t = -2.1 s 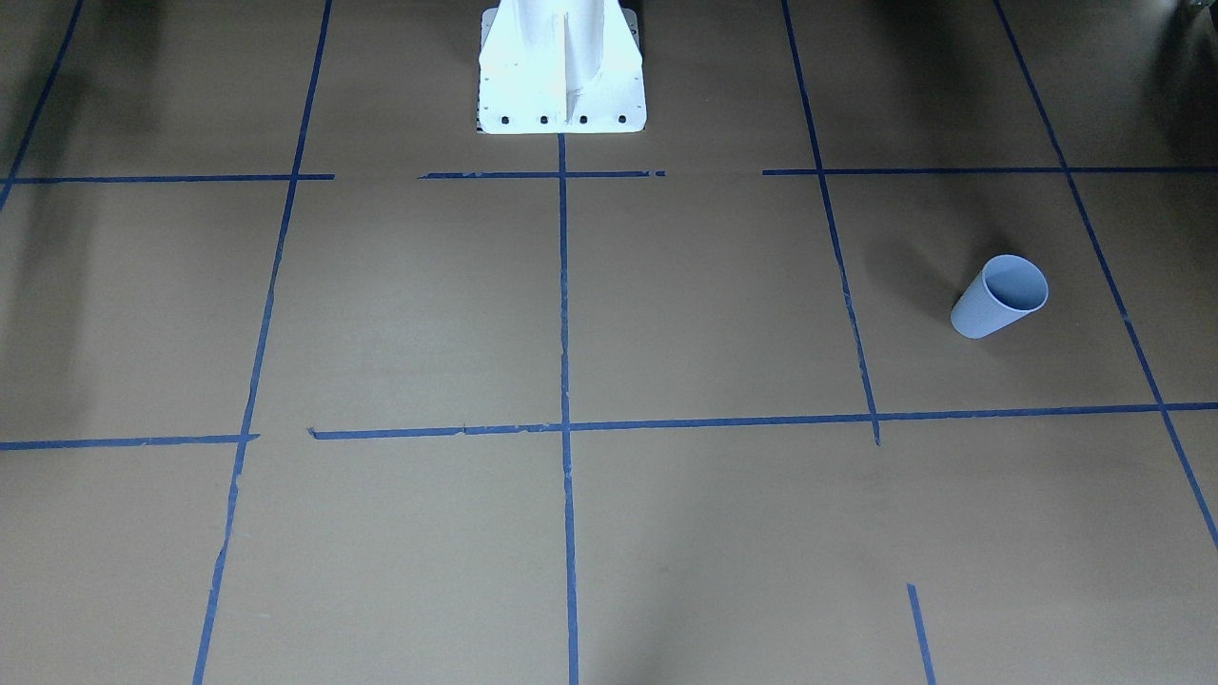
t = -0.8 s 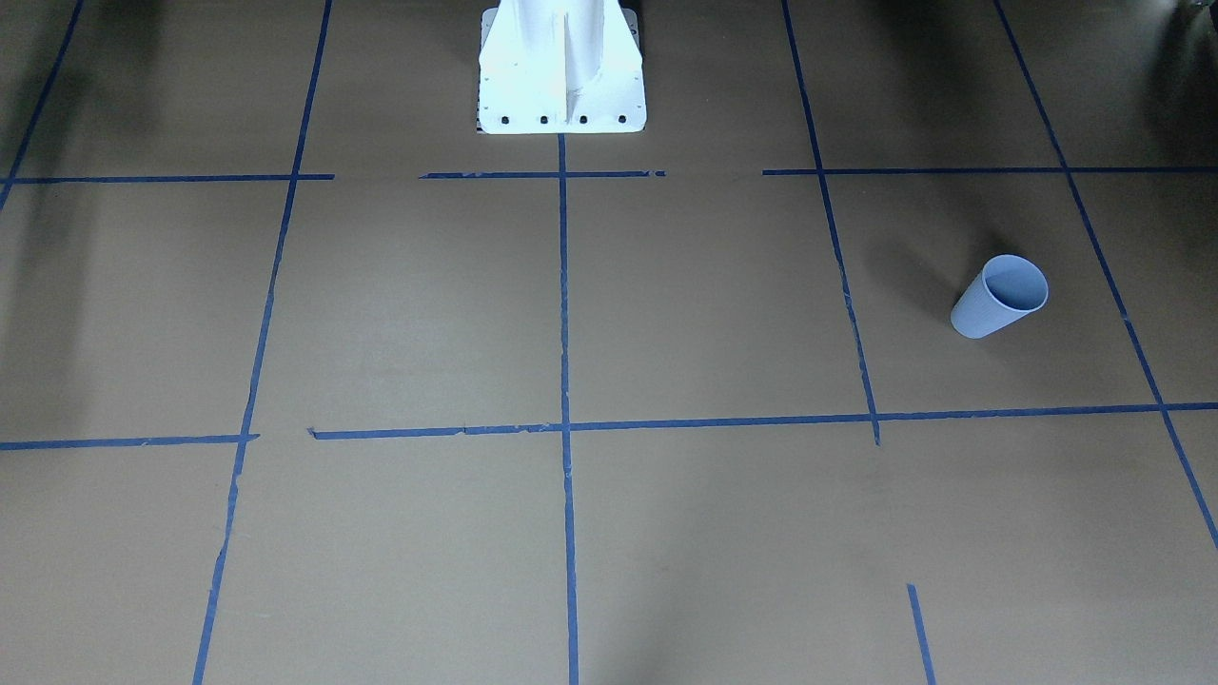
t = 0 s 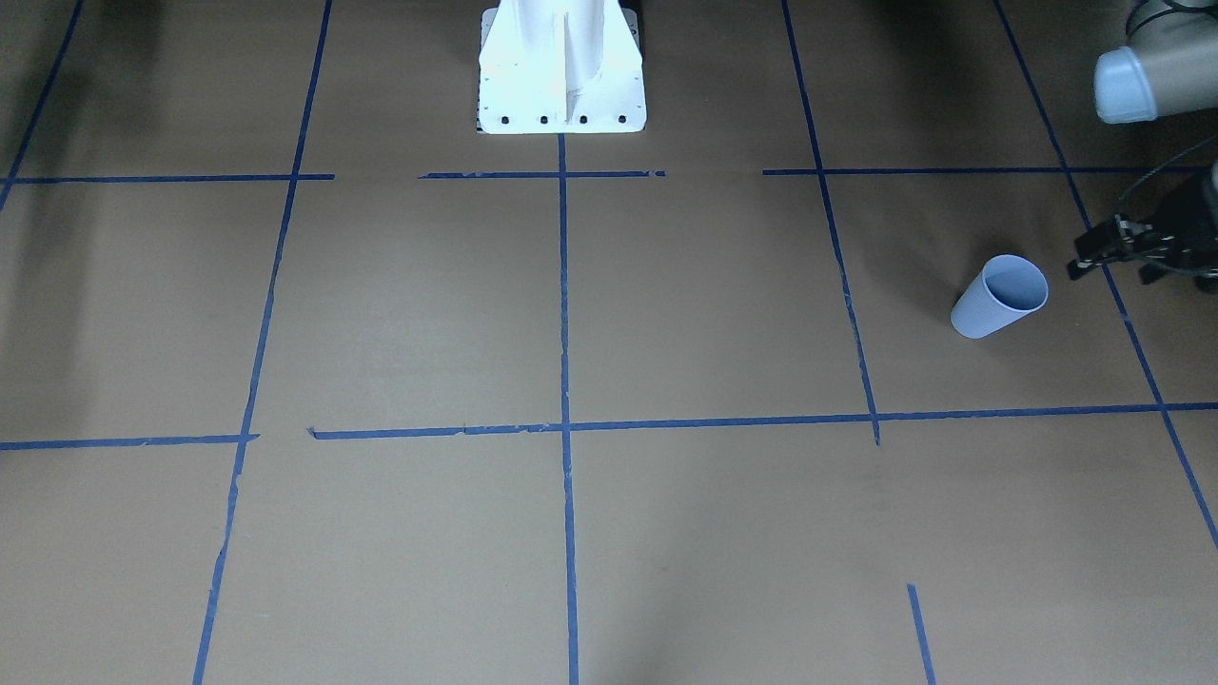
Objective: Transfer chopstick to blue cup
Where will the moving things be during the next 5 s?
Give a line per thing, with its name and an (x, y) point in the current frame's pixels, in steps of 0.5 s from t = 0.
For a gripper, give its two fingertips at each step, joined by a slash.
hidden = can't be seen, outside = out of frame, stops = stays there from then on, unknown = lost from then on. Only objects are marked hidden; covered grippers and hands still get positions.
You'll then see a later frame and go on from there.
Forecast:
blue cup: (997, 297) (997, 297) (957, 314) (912, 333) (838, 344) (720, 343) (602, 343) (556, 342) stops
robot's left gripper: (1142, 278)/(1074, 274) (1095, 284)/(1029, 281) (1054, 307)/(1002, 303) (984, 335)/(981, 335) (829, 346)/(826, 347) (643, 344)/(639, 344) (595, 353)/(591, 352) (581, 352)/(578, 351) (584, 353)/(581, 352) (598, 356)/(583, 353) (667, 343)/(599, 332)

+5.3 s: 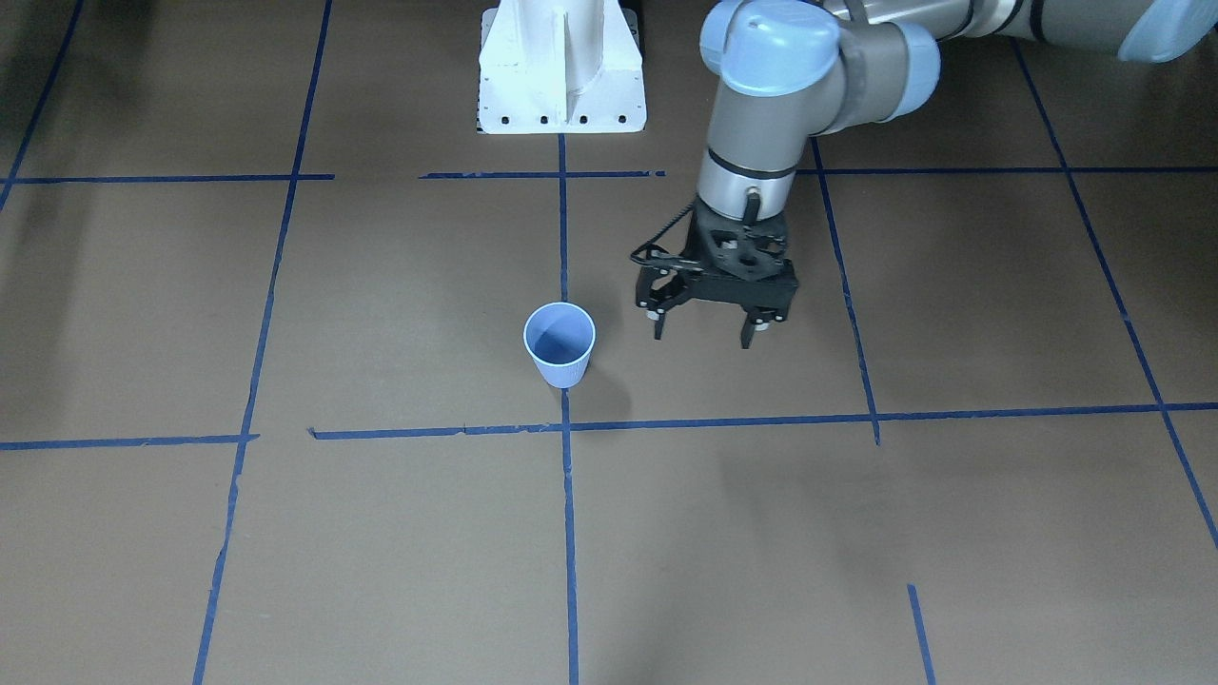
pink chopstick: hidden hidden hidden hidden hidden hidden hidden hidden hidden (163, 348) (444, 304)
robot's left gripper: (736, 344)/(657, 335) (783, 352)/(704, 348) (785, 350)/(706, 349) (783, 350)/(706, 349) (783, 349)/(705, 349) (784, 349)/(706, 350) (785, 350)/(708, 351) (784, 354)/(708, 355) (794, 354)/(717, 356) (813, 362)/(737, 365) (820, 369)/(744, 373)
robot's right gripper: outside outside outside outside outside outside outside outside outside (132, 334)/(124, 340) (434, 296)/(427, 300)

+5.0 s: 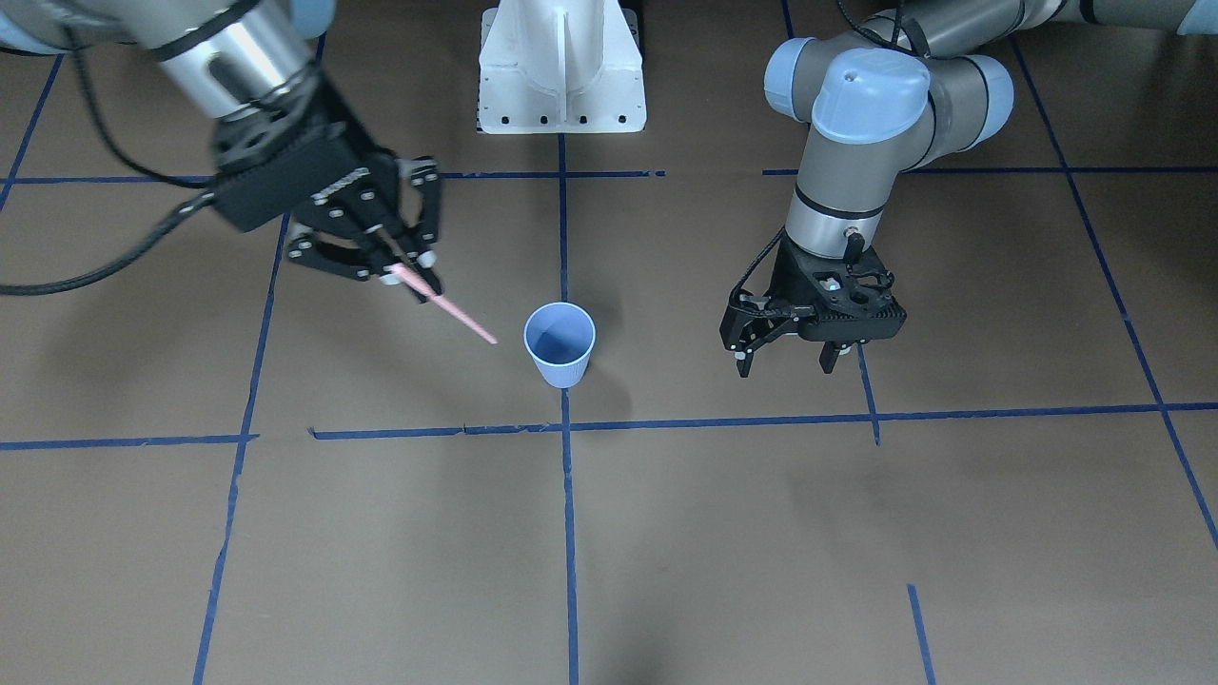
pink chopstick: (443, 304) (502, 294) (540, 299) (538, 334) (537, 356) stops
robot's left gripper: (820, 369)/(744, 373) (820, 370)/(745, 373) (821, 371)/(746, 374) (820, 373)/(745, 377) (855, 380)/(780, 380) (938, 377)/(862, 373) (1159, 360)/(1074, 344) outside outside outside outside
robot's right gripper: (432, 296)/(424, 301) (522, 281)/(514, 285) (541, 287)/(534, 290) (551, 306)/(525, 317) (515, 278)/(436, 313) (209, 316)/(117, 352) outside outside outside outside outside

